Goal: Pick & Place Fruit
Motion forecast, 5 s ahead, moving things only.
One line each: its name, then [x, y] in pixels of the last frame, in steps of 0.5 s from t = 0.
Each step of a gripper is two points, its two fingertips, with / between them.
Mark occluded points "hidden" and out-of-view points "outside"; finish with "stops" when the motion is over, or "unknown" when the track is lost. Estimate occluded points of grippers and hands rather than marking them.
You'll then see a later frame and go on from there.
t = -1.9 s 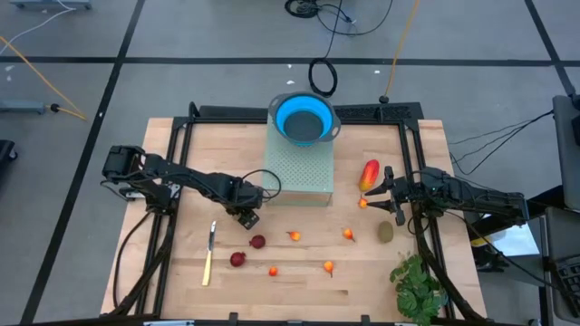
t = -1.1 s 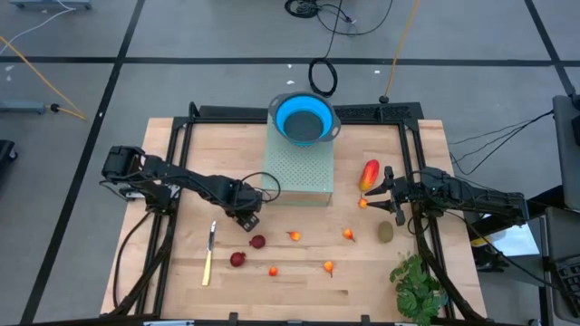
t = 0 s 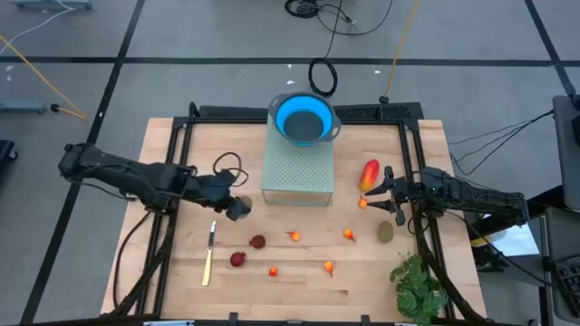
brown kiwi: [244, 206] [249, 200] [254, 195] [256, 189] [256, 183] [256, 179] [256, 178] [270, 189] [286, 203] [280, 212] [270, 218]
robot's left gripper: [245, 206]/[251, 210] [255, 202]/[260, 205] [259, 196]/[262, 201] [262, 183]/[264, 195] [261, 174]/[264, 189] [261, 171]/[264, 185] [261, 172]/[264, 185] [273, 186]/[275, 195] [298, 201]/[294, 212] [290, 205]/[279, 216] [279, 222]/[265, 233]

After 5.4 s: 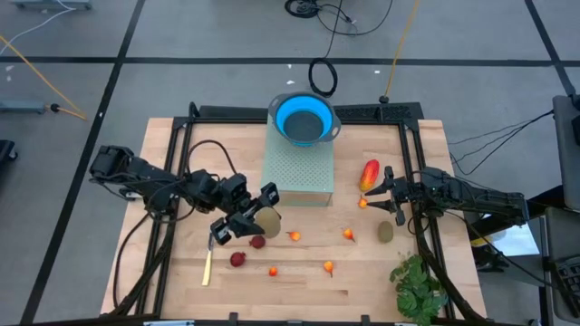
brown kiwi: [266, 222] [295, 202] [295, 170] [287, 134] [286, 121] [285, 108] [289, 103] [303, 110] [307, 114] stops
robot's left gripper: [277, 220]/[262, 232] [302, 196]/[299, 205] [298, 163]/[302, 170] [288, 128]/[295, 137] [278, 100]/[286, 110] [274, 91]/[283, 100] [292, 97]/[299, 107] [307, 105]/[314, 115] [307, 110]/[313, 120] [302, 112]/[308, 121] [302, 113]/[307, 122]

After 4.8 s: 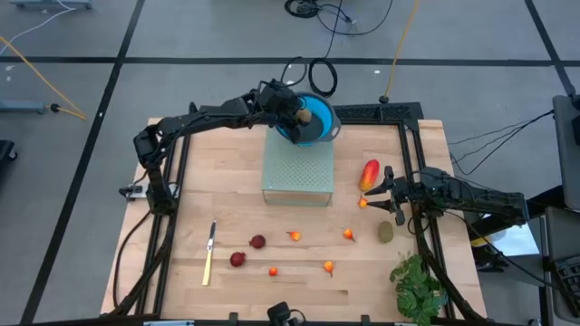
robot's left gripper: [302, 114]/[308, 123] [302, 113]/[307, 122] [301, 115]/[307, 125] [301, 113]/[307, 125] [302, 97]/[308, 109] [298, 100]/[305, 114] [300, 111]/[306, 124] [287, 153]/[294, 164] [277, 183]/[287, 193] [258, 206]/[270, 215] [242, 221]/[255, 227]

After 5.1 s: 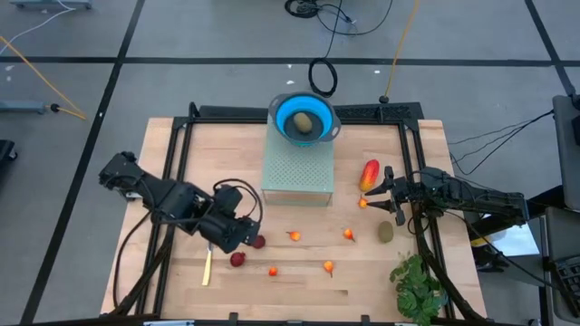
robot's left gripper: [239, 221]/[253, 227] [235, 224]/[249, 229] [245, 233]/[259, 238] [248, 233]/[261, 238] [250, 227]/[261, 237] [259, 227]/[264, 241] [260, 229]/[263, 244] [262, 234]/[265, 249] stops

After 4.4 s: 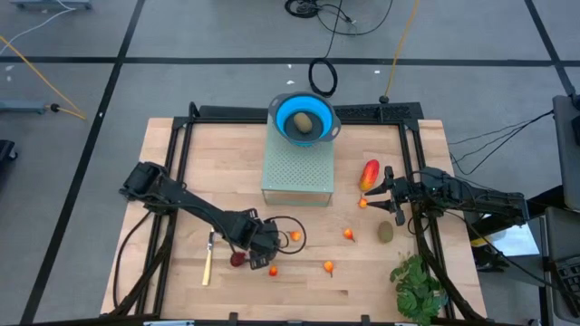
dark red round fruit: hidden hidden hidden hidden hidden hidden [256, 200] [281, 169] [280, 149] [278, 128] [284, 113]
robot's left gripper: [260, 233]/[263, 248] [258, 234]/[261, 249] [259, 236]/[261, 247] [258, 233]/[260, 245] [255, 217]/[262, 226] [253, 203]/[262, 205] [263, 198]/[272, 199] [286, 162]/[291, 172] [282, 135]/[290, 149] [277, 111]/[285, 124] [283, 102]/[291, 114]

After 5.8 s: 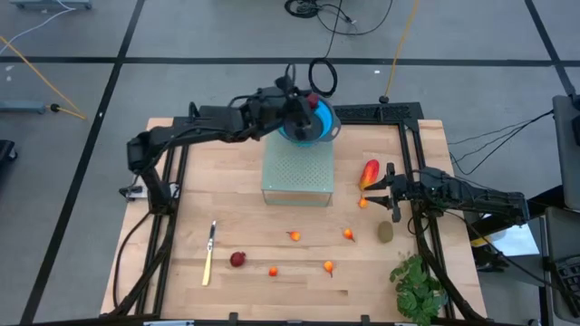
dark red round fruit: [311, 101] [306, 105] [302, 109] [298, 112] [296, 120] [295, 132] stops
robot's left gripper: [313, 90]/[318, 103] [313, 92]/[318, 105] [302, 102]/[308, 113] [298, 101]/[305, 111] [297, 107]/[303, 116] [295, 109]/[301, 119] [294, 110]/[301, 119] [294, 108]/[302, 120] [293, 91]/[302, 102] [288, 95]/[294, 103] [283, 130]/[288, 136]

